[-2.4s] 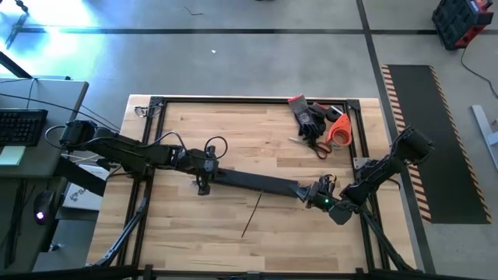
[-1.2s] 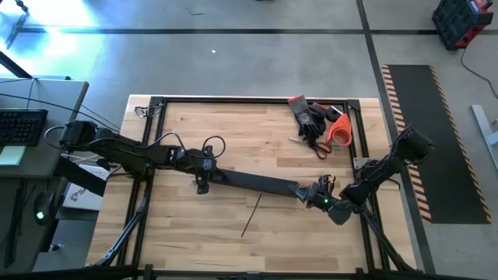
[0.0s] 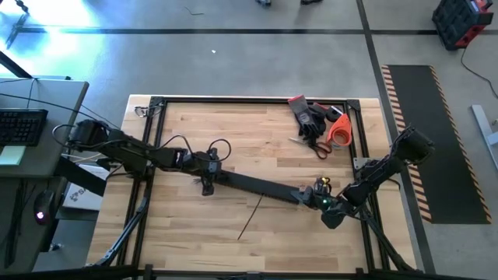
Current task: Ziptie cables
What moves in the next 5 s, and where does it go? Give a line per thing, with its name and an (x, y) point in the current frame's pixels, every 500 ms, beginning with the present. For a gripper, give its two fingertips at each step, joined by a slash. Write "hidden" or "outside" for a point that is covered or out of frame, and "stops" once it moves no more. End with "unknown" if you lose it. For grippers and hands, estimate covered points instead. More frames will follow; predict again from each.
robot's left gripper: (226, 177)/(226, 177) (228, 178)/(228, 178) (228, 178)/(228, 178) (229, 177)/(229, 177) (229, 178)/(229, 178) (229, 178)/(229, 178) (230, 178)/(230, 178) (230, 180)/(230, 180) (232, 184)/(232, 184) (251, 189)/(251, 189) (257, 195)/(257, 195)
robot's right gripper: (291, 193)/(291, 193) (291, 194)/(291, 194) (291, 198)/(294, 199) (291, 201)/(294, 195) (307, 221)/(309, 214) (286, 184)/(290, 175) (275, 194)/(279, 176) (268, 206)/(269, 188) (269, 201)/(270, 192) stops

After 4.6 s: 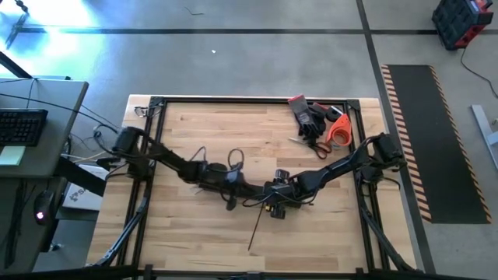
black slotted cable duct with wires: (251, 191) (252, 192) (252, 192) (252, 193) (251, 194) (252, 197) (253, 201) (255, 205) (256, 206) stops
black zip tie: (257, 223) (257, 223) (257, 223) (256, 224) (255, 226) (258, 228) (262, 231) (263, 235) (263, 236) stops
robot's left gripper: (255, 191)/(255, 191) (257, 195)/(257, 195) (257, 194)/(257, 194) (260, 196)/(260, 196) (277, 203)/(277, 203) (276, 200)/(276, 200) (277, 200)/(277, 200) (277, 202)/(277, 202) (277, 202)/(277, 202) (276, 204)/(276, 204) (256, 191)/(256, 191)
robot's right gripper: (269, 200)/(270, 191) (269, 201)/(270, 191) (275, 206)/(277, 191) (282, 207)/(283, 197) (280, 205)/(282, 195) (285, 208)/(285, 197) (291, 208)/(292, 196) (297, 213)/(296, 200) (294, 218)/(294, 201) (289, 211)/(292, 206) (291, 202)/(291, 201)

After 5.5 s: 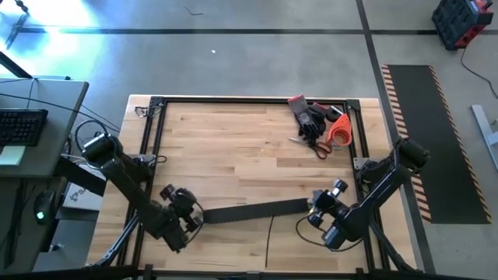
robot's left gripper: (195, 200)/(195, 200) (193, 211)/(193, 211) (211, 204)/(211, 204) (205, 195)/(205, 195) (210, 205)/(210, 205) (209, 198)/(209, 198) (201, 216)/(201, 216) (207, 219)/(207, 219) (212, 211)/(212, 211) (205, 209)/(205, 209) (213, 204)/(213, 204)
robot's right gripper: (312, 191)/(312, 191) (314, 201)/(314, 201) (301, 200)/(301, 200) (308, 195)/(308, 195) (312, 205)/(312, 205) (310, 205)/(310, 205) (310, 203)/(310, 203) (309, 201)/(309, 201) (308, 202)/(308, 202) (310, 199)/(310, 199) (308, 203)/(308, 203)

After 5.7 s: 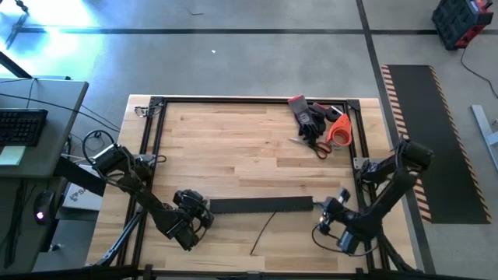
black slotted cable duct with wires: (261, 205) (261, 205) (261, 205) (262, 204) (262, 197) (262, 193) (262, 192) (262, 192) (261, 191) (259, 193) (256, 198)
black zip tie: (262, 230) (262, 230) (262, 230) (260, 228) (254, 220) (249, 213) (249, 212) (248, 211) (248, 211) (248, 215) (249, 220)
robot's left gripper: (208, 200)/(208, 200) (203, 197)/(203, 197) (249, 201)/(249, 201) (273, 202)/(273, 202) (267, 191)/(267, 191) (264, 187)/(264, 187) (264, 187)/(264, 187) (264, 187)/(264, 187) (263, 187)/(263, 187) (264, 188)/(264, 188) (249, 186)/(249, 186)
robot's right gripper: (317, 203)/(317, 203) (314, 215)/(317, 207) (308, 214)/(310, 206) (311, 214)/(311, 214) (310, 218)/(310, 218) (304, 222)/(304, 222) (307, 224)/(309, 215) (297, 221)/(299, 214) (298, 217)/(298, 217) (299, 220)/(300, 215) (302, 224)/(304, 214)

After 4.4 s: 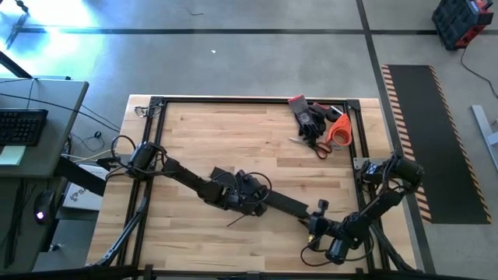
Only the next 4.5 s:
black zip tie: (248, 214) (249, 219) (249, 220) (251, 221) (253, 221) (254, 221) (257, 220) (258, 219) (257, 219) (254, 207)
robot's left gripper: (263, 188)/(263, 188) (260, 188)/(260, 188) (194, 184)/(194, 184) (201, 183)/(201, 183) (211, 187)/(211, 187) (206, 190)/(206, 190) (212, 190)/(212, 190) (209, 191)/(209, 191) (231, 196)/(231, 196) (227, 188)/(227, 188)
robot's right gripper: (298, 219)/(299, 217) (301, 223)/(303, 213) (308, 214)/(309, 212) (307, 212)/(307, 212) (308, 210)/(308, 210) (318, 201)/(318, 201) (313, 200)/(313, 200) (316, 203)/(316, 203) (299, 204)/(299, 204) (291, 185)/(291, 185)

